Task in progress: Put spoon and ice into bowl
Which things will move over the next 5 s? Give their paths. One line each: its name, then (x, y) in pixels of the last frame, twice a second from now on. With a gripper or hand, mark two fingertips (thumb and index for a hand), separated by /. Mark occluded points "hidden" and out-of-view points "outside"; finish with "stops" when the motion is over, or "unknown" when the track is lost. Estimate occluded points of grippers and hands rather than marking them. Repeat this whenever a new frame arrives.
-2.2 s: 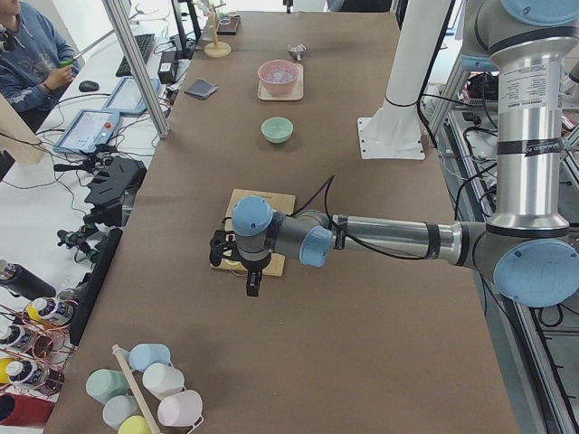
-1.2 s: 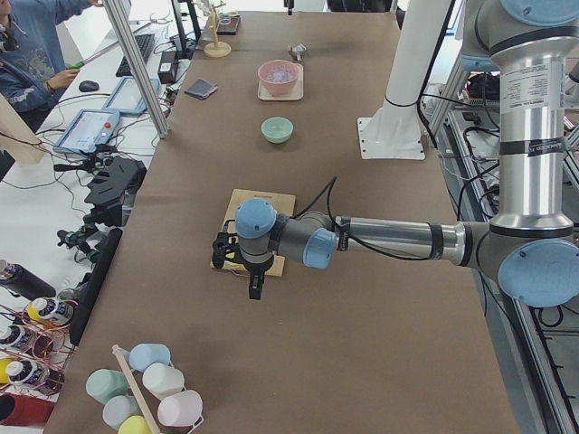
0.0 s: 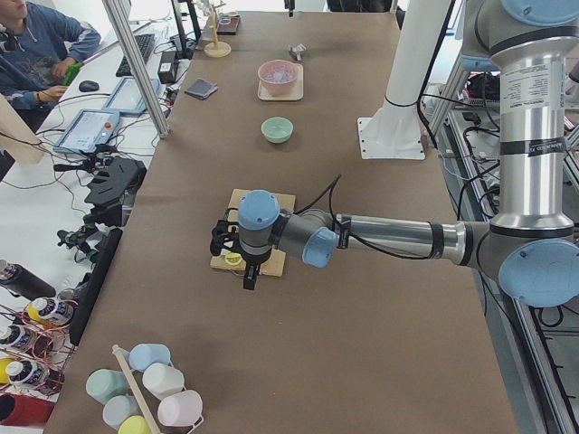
white spoon: hidden hidden hidden hidden (261, 212) (261, 212) (261, 212) (261, 212) (260, 210) (259, 202) (259, 196)
hand on the left: (62, 87)/(68, 89) (69, 81)/(75, 84) (76, 76)/(82, 80) (82, 71)/(89, 76) stops
hand on the right: (58, 66)/(54, 72) (62, 65)/(62, 70) (66, 63)/(70, 67) (70, 62)/(77, 65) stops
robot's left gripper: (251, 283)/(258, 254) (249, 281)/(257, 252) (247, 270)/(254, 242) (245, 237)/(251, 212) (239, 220)/(246, 199) (242, 215)/(250, 197) (247, 215)/(254, 200) (249, 212)/(252, 206) (250, 211)/(252, 208) (249, 202)/(250, 199) (247, 196)/(249, 193)
robot's right gripper: (291, 16)/(287, 9) (292, 17)/(287, 10) (289, 20)/(284, 15) (281, 36)/(277, 31) (275, 58)/(272, 51) (277, 69)/(273, 61) (278, 73)/(274, 65) (278, 74)/(274, 66) (278, 74)/(274, 66) (279, 76)/(275, 68) (281, 79)/(277, 72)

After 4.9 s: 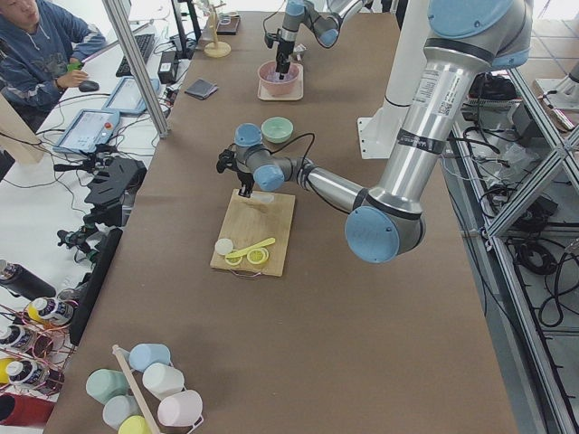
white spoon: (259, 196) (259, 196) (259, 195) (259, 171) (261, 148) (266, 131) (270, 115) hidden hidden hidden hidden
clear ice cube: (280, 76) (280, 76) (280, 76) (278, 76) (276, 76) hidden hidden hidden (285, 105) hidden hidden
robot's left gripper: (247, 196)/(249, 193) (247, 195)/(249, 192) (248, 195)/(249, 192) (249, 177)/(251, 174) (252, 148)/(253, 144) (260, 126)/(260, 122) (265, 115)/(265, 112) (262, 121)/(264, 111) (250, 149)/(256, 130) (248, 160)/(255, 141) (245, 166)/(251, 146)
robot's right gripper: (280, 78)/(277, 71) (281, 78)/(279, 73) (281, 77)/(279, 75) (279, 75)/(278, 72) (275, 81)/(274, 79) (279, 95)/(279, 93) (281, 98)/(281, 95) (283, 100)/(282, 98) (282, 112)/(281, 109) (277, 120)/(278, 115) (272, 102)/(273, 96)

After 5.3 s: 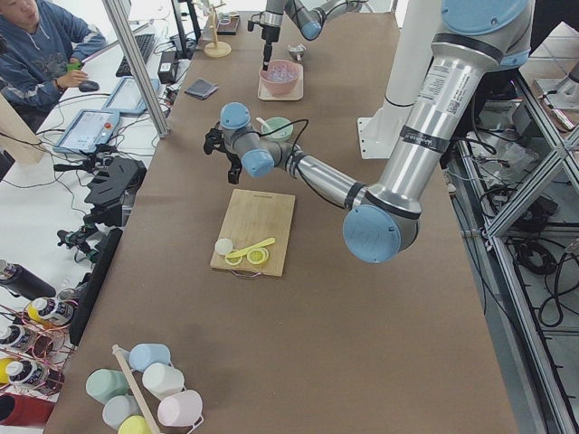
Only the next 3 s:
robot's left gripper: (237, 181)/(244, 160) (224, 217)/(235, 195) (220, 260)/(233, 234) (224, 281)/(236, 254) (238, 298)/(247, 269) (240, 301)/(249, 271) (243, 302)/(252, 273)
robot's right gripper: (265, 72)/(265, 68) (267, 39)/(264, 34) (273, 23)/(268, 16) (277, 14)/(272, 6) stops

